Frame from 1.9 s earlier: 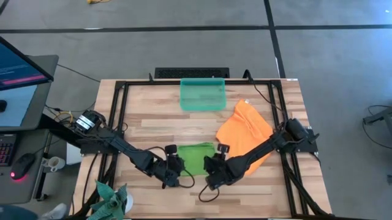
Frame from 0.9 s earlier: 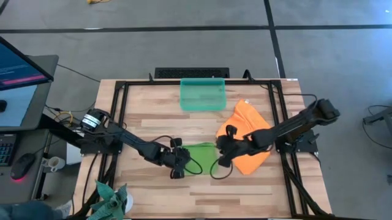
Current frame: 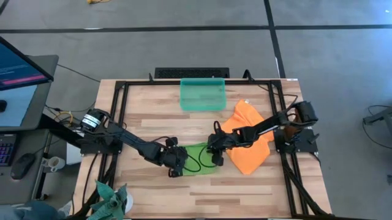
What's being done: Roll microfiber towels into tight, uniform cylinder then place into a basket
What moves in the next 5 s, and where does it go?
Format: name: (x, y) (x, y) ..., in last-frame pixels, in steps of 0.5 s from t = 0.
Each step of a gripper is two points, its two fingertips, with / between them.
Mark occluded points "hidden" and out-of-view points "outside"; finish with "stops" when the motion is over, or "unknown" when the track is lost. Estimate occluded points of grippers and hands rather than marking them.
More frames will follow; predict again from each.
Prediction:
green microfiber towel: (197, 159) (195, 158) (195, 158) (195, 158) (195, 158) (196, 157) (196, 157) (196, 160) (194, 170) (193, 176) (192, 175)
robot's left gripper: (184, 155)/(185, 160) (181, 151)/(182, 156) (176, 165)/(175, 171) (179, 170)/(178, 175) (178, 169)/(177, 174) (180, 168)/(179, 172) (180, 164)/(179, 169) (179, 167)/(178, 169) (177, 177)/(177, 177) (172, 187)/(172, 188) (171, 192)/(171, 192)
robot's right gripper: (206, 152)/(207, 149) (207, 150)/(207, 146) (213, 165)/(213, 160) (210, 175)/(209, 170) (209, 178)/(208, 167) (207, 177)/(205, 167) (211, 170)/(211, 161) (210, 169)/(211, 164) (211, 176)/(211, 175) (210, 189)/(210, 189) (209, 190)/(209, 190)

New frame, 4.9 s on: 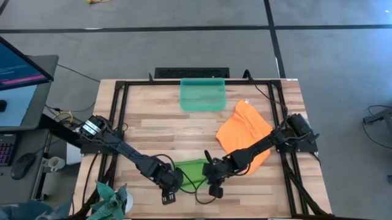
robot's left gripper: (171, 191)/(171, 192) (163, 199)/(163, 200) (170, 196)/(170, 196) (181, 196)/(180, 197) (183, 198)/(183, 198) (183, 194)/(183, 194) (181, 182)/(181, 182) (179, 175)/(179, 175) stops
robot's right gripper: (209, 186)/(209, 186) (213, 190)/(213, 190) (211, 182)/(211, 181) (211, 181)/(211, 181) (211, 182)/(211, 181) (211, 182)/(211, 182) (211, 182)/(211, 182) (210, 181)/(211, 180) (209, 183)/(212, 179) (213, 178)/(216, 172) (203, 186)/(204, 180)

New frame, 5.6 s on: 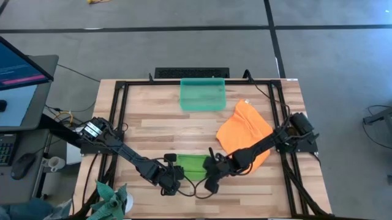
robot's left gripper: (178, 174)/(178, 175) (178, 174)/(178, 174) (178, 174)/(178, 174) (178, 174)/(178, 175) (178, 174)/(178, 175) (178, 171)/(178, 176) (179, 172)/(179, 178) (189, 176)/(188, 181) (185, 172)/(185, 177) stops

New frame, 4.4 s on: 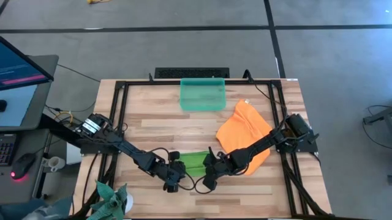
green microfiber towel: (194, 164) (195, 164) (195, 164) (195, 164) (195, 164) (194, 163) (193, 162) (193, 167) (193, 180) (193, 184) (192, 180)
robot's left gripper: (184, 172)/(184, 177) (183, 172)/(183, 177) (182, 172)/(182, 177) (182, 171)/(181, 176) (181, 172)/(181, 177) (181, 171)/(180, 176) (178, 169)/(177, 174) (176, 169)/(176, 171) (172, 192)/(172, 193) stops
robot's right gripper: (207, 175)/(208, 172) (208, 176)/(209, 170) (212, 183)/(212, 177) (210, 179)/(208, 171) (210, 174)/(209, 165) (209, 169)/(209, 164) (209, 169)/(209, 167) (209, 176)/(209, 175) (211, 198)/(211, 197) (209, 191)/(209, 190) (204, 181)/(204, 180)

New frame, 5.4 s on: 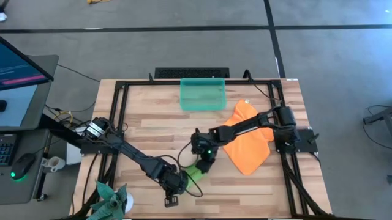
green microfiber towel: (190, 175) (189, 174) (186, 170) stops
robot's left gripper: (175, 193)/(176, 194) (175, 190)/(175, 190) (169, 178)/(169, 179) (166, 177)/(166, 178) (166, 176)/(166, 179) (169, 174)/(168, 181) (174, 176)/(174, 180) (169, 171)/(169, 174) stops
robot's right gripper: (202, 173)/(202, 172) (201, 171)/(201, 170) (201, 170)/(201, 170) (200, 170)/(200, 169) (201, 170)/(201, 170) (201, 170)/(201, 170) (201, 171)/(201, 170) (201, 171)/(201, 171) (200, 175)/(203, 172) (203, 170)/(206, 166) (205, 167)/(206, 161)

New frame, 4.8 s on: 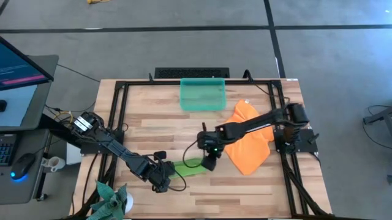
robot's left gripper: (167, 172)/(168, 175) (168, 172)/(168, 175) (168, 172)/(168, 175) (168, 172)/(168, 175) (168, 171)/(168, 175) (168, 171)/(168, 174) (168, 171)/(168, 174) (177, 170)/(178, 173) (174, 166)/(174, 169) stops
robot's right gripper: (206, 167)/(208, 162) (195, 177)/(195, 170) (193, 173)/(193, 173) (195, 170)/(195, 170) (194, 168)/(194, 168) (196, 162)/(196, 162) (198, 162)/(198, 162) (197, 161)/(197, 161) (197, 161)/(197, 161) (197, 162)/(197, 162) (196, 167)/(198, 163)

